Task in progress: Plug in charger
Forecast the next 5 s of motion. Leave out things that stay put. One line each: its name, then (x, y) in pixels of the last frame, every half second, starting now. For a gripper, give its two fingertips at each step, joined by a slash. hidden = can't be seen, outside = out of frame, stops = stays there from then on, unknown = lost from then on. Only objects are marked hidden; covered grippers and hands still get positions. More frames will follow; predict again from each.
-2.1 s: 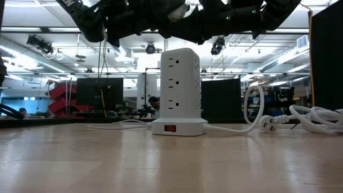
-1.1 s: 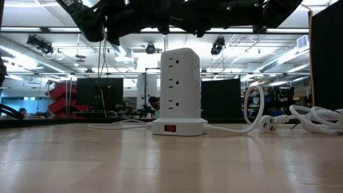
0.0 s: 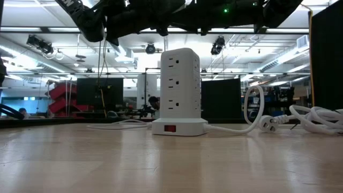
white charger block: (179, 5) (178, 13) (176, 21) (176, 30) (179, 36) (181, 39) (185, 37) (189, 36) (189, 39) stops
robot's left gripper: (187, 6)/(186, 1) (189, 13)/(186, 6) (186, 19)/(183, 11) (184, 31)/(181, 24) (185, 39)/(183, 35) (186, 35)/(184, 30) (180, 33)/(176, 23) (153, 77)/(151, 70) (149, 115)/(146, 111) (130, 130)/(126, 128) (131, 128)/(126, 127)
robot's right gripper: (167, 18)/(169, 21) (167, 24)/(169, 27) (169, 31)/(170, 33) (171, 42)/(172, 44) (171, 44)/(174, 46) (170, 40)/(173, 43) (175, 41)/(177, 43) (182, 45)/(184, 46) stops

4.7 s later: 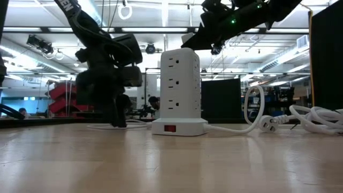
white charger block: (189, 40) (189, 40) (189, 39) (188, 38) (192, 36) (199, 56) hidden hidden hidden (223, 108) (223, 116)
white charging cable: (122, 125) (122, 125) (121, 125) (120, 124) (118, 99) (132, 95) (132, 97) (131, 99) (130, 103) (127, 109) (128, 109)
robot's left gripper: (120, 133)/(113, 129) (154, 114)/(151, 114) (145, 129)/(142, 131) (138, 126)/(138, 126) (146, 68)/(146, 68) (165, 56)/(165, 56) (169, 65)/(169, 65) (167, 66)/(167, 66) (159, 72)/(159, 72) (154, 91)/(154, 91) (156, 91)/(156, 91)
robot's right gripper: (182, 48)/(184, 49) (182, 48)/(184, 49) (182, 48)/(184, 49) (181, 45)/(182, 47) (186, 47)/(186, 47) (198, 65)/(199, 63) (192, 84)/(192, 80) (183, 76)/(183, 72) (192, 79)/(191, 77) (227, 115)/(226, 115) (227, 120)/(225, 119)

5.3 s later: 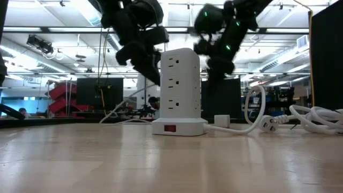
white charging cable: (130, 107) (137, 103) (137, 103) (136, 103) (136, 103) (136, 103) (136, 102) (132, 90) (142, 74) (150, 75) (155, 76)
robot's left gripper: (162, 84)/(162, 84) (171, 70)/(171, 70) (171, 70)/(171, 70) (170, 71)/(170, 71) (170, 71)/(170, 71) (170, 71)/(170, 71) (170, 69)/(170, 69) (160, 22)/(157, 19) (156, 33)/(154, 27) (172, 39)/(172, 33) (174, 32)/(175, 26)
robot's right gripper: (204, 95)/(204, 93) (181, 73)/(180, 72) (175, 67)/(175, 67) (173, 65)/(172, 64) (175, 71)/(175, 70) (175, 73)/(175, 73) (176, 74)/(176, 74) (164, 59)/(164, 59) (176, 42)/(176, 42) (173, 33)/(173, 33) (172, 39)/(172, 39)

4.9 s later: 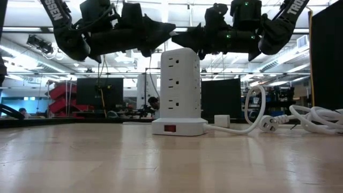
white charger block: (222, 121) (222, 121) (222, 121) (222, 121) (222, 121) (221, 121) (218, 122) (207, 121) hidden (195, 53) (193, 52)
white charging cable: (155, 76) (155, 75) (155, 75) (154, 76) (151, 78) (148, 81) (148, 81) (149, 80) (152, 70) (153, 70) (163, 74)
robot's left gripper: (174, 32)/(175, 26) (174, 31)/(175, 28) (174, 29)/(174, 29) (171, 37)/(171, 37) (167, 51)/(167, 51) (166, 54)/(166, 54) (166, 55)/(166, 55) (167, 52)/(167, 52) (168, 24)/(168, 24) (168, 24)/(168, 24) (182, 30)/(182, 30)
robot's right gripper: (172, 39)/(172, 39) (172, 38)/(172, 38) (172, 37)/(172, 37) (181, 54)/(181, 56) (216, 98)/(216, 101) (221, 116)/(221, 116) (220, 123)/(220, 123) (206, 127)/(207, 127) (178, 79)/(178, 79) (190, 54)/(189, 56) (189, 54)/(188, 57)

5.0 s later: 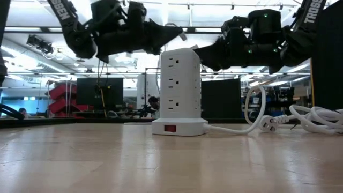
white charging cable: (163, 74) (166, 77) (167, 80) (166, 80) (166, 79) (167, 78) (165, 77) (164, 79) (164, 80) (163, 81) (162, 83)
robot's left gripper: (182, 30)/(182, 30) (191, 39)/(191, 39) (189, 45)/(189, 45) (186, 46)/(186, 46) (187, 43)/(187, 43) (188, 44)/(188, 44) (188, 46)/(188, 46) (186, 54)/(186, 54) (188, 57)/(188, 57) (186, 62)/(186, 62) (186, 65)/(186, 65)
robot's right gripper: (189, 54)/(188, 57) (188, 57)/(187, 59) (189, 58)/(188, 60) (188, 57)/(188, 59) (188, 56)/(187, 58) (187, 53)/(187, 55) (183, 49)/(184, 52) (184, 53)/(185, 57) (182, 56)/(182, 58) (182, 62)/(183, 63) (182, 65)/(183, 67)

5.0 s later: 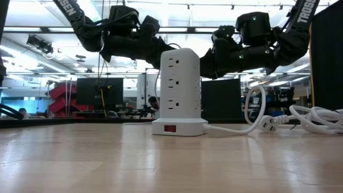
white charger block: hidden hidden hidden hidden (226, 116) (223, 121) stops
robot's left gripper: (186, 65)/(186, 65) (186, 54)/(186, 54) (183, 46)/(183, 46) (182, 55)/(182, 55) (182, 55)/(182, 55) (182, 56)/(182, 56) (182, 47)/(182, 47) (181, 40)/(181, 40) (187, 45)/(187, 45) stops
robot's right gripper: (182, 65)/(183, 67) (182, 66)/(183, 69) (185, 81)/(187, 82) (206, 109)/(208, 109) (229, 125)/(230, 126) (215, 120)/(218, 121) (201, 107)/(204, 108) (184, 64)/(185, 69) (188, 50)/(188, 56) (188, 54)/(189, 58) (186, 51)/(187, 53)

